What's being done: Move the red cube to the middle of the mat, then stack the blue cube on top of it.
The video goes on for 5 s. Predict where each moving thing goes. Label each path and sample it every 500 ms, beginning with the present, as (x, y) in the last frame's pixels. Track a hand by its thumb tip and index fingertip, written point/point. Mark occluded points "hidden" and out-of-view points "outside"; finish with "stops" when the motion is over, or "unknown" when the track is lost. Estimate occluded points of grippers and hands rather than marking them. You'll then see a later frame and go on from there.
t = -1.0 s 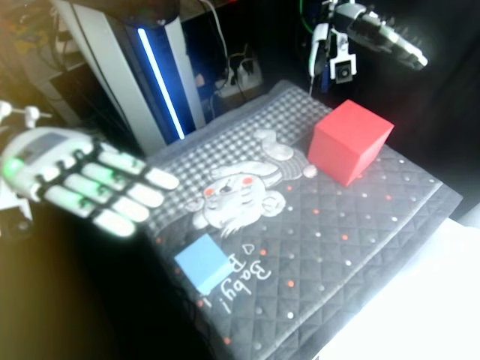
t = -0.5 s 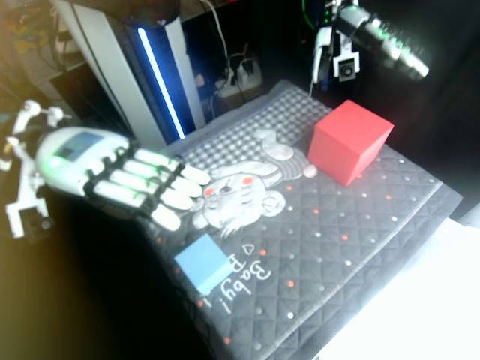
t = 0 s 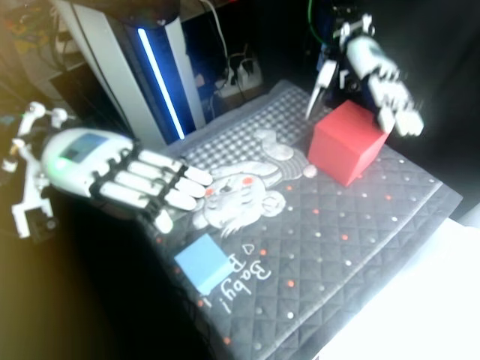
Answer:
red cube: (349, 142) (348, 140) (321, 141) (295, 163) (285, 174) stops
blue cube: (205, 264) (205, 264) (205, 264) (205, 264) (205, 264) (205, 263) (205, 263) (225, 203) (246, 150) (269, 127) (280, 133)
left robot hand: (151, 186)/(211, 180) (152, 187)/(211, 182) (153, 189)/(212, 183) (155, 190)/(213, 183) (162, 204)/(216, 203) (172, 228)/(220, 235) (182, 251)/(223, 268) (203, 193)/(245, 191) (225, 142)/(265, 124) (250, 125)/(284, 108) (259, 128)/(301, 118)
right robot hand: (307, 119)/(386, 131) (313, 130)/(373, 158) (288, 109)/(335, 148) (263, 131)/(312, 175) (265, 132)/(329, 169) (283, 112)/(369, 135) (302, 92)/(409, 101) (308, 93)/(415, 96) (314, 93)/(420, 92) (319, 88)/(425, 90) (324, 88)/(424, 91)

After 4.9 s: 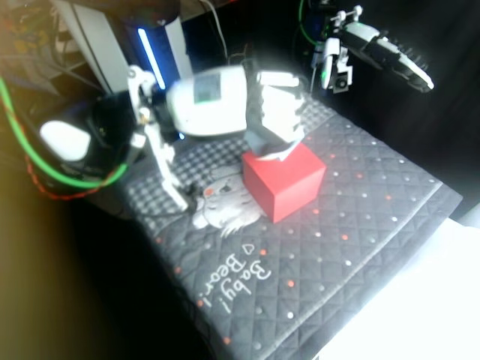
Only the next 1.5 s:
left robot hand: (260, 129)/(299, 120) (255, 126)/(309, 108) (218, 130)/(282, 113) (169, 139)/(234, 130)
right robot hand: (324, 88)/(425, 91) (325, 87)/(424, 90) (325, 84)/(422, 85) (325, 82)/(421, 77)

